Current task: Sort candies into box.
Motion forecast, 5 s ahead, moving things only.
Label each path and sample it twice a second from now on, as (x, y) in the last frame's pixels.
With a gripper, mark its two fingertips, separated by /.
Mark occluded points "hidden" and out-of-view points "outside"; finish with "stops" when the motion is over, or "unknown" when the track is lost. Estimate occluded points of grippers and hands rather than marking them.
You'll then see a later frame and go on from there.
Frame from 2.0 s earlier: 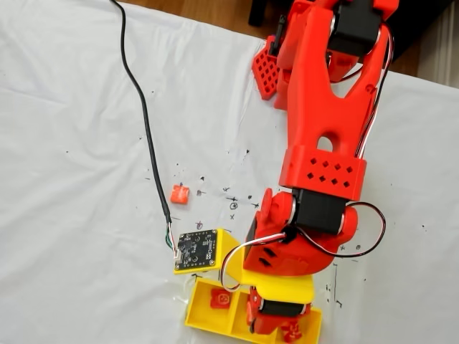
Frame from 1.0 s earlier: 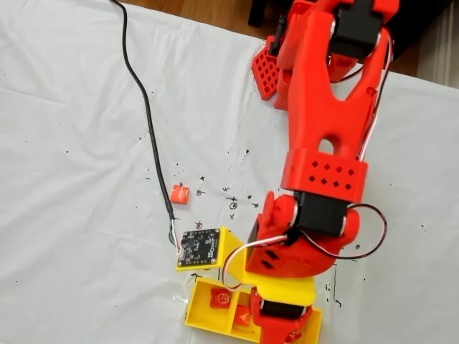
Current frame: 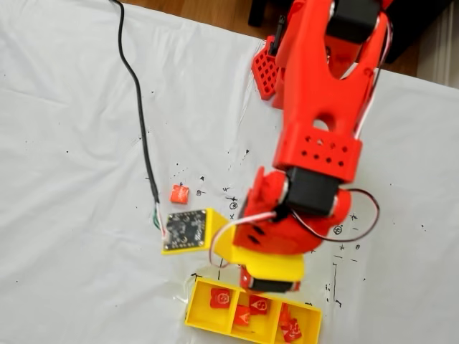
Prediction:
robot gripper: (250, 283)/(250, 269) (207, 220)/(208, 203) (194, 222)/(193, 191) (182, 217)/(180, 179) (177, 222)/(175, 183) (182, 219)/(178, 184) (179, 209)/(177, 186) (178, 202)/(177, 185) (186, 221)/(187, 204) (199, 280)/(202, 260) (203, 320)/(206, 300)

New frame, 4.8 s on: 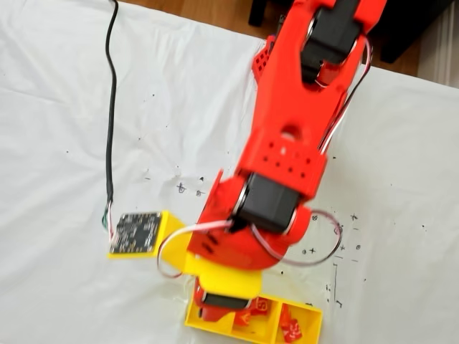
robot gripper: (204, 316)/(207, 296) (202, 326)/(205, 306) (208, 335)/(209, 305) (214, 343)/(212, 304) (221, 315)/(220, 288) (247, 256)/(247, 242) (270, 212)/(269, 201) (283, 184)/(282, 172) (288, 181)/(286, 171) (318, 170)/(308, 168) (328, 168)/(317, 166)

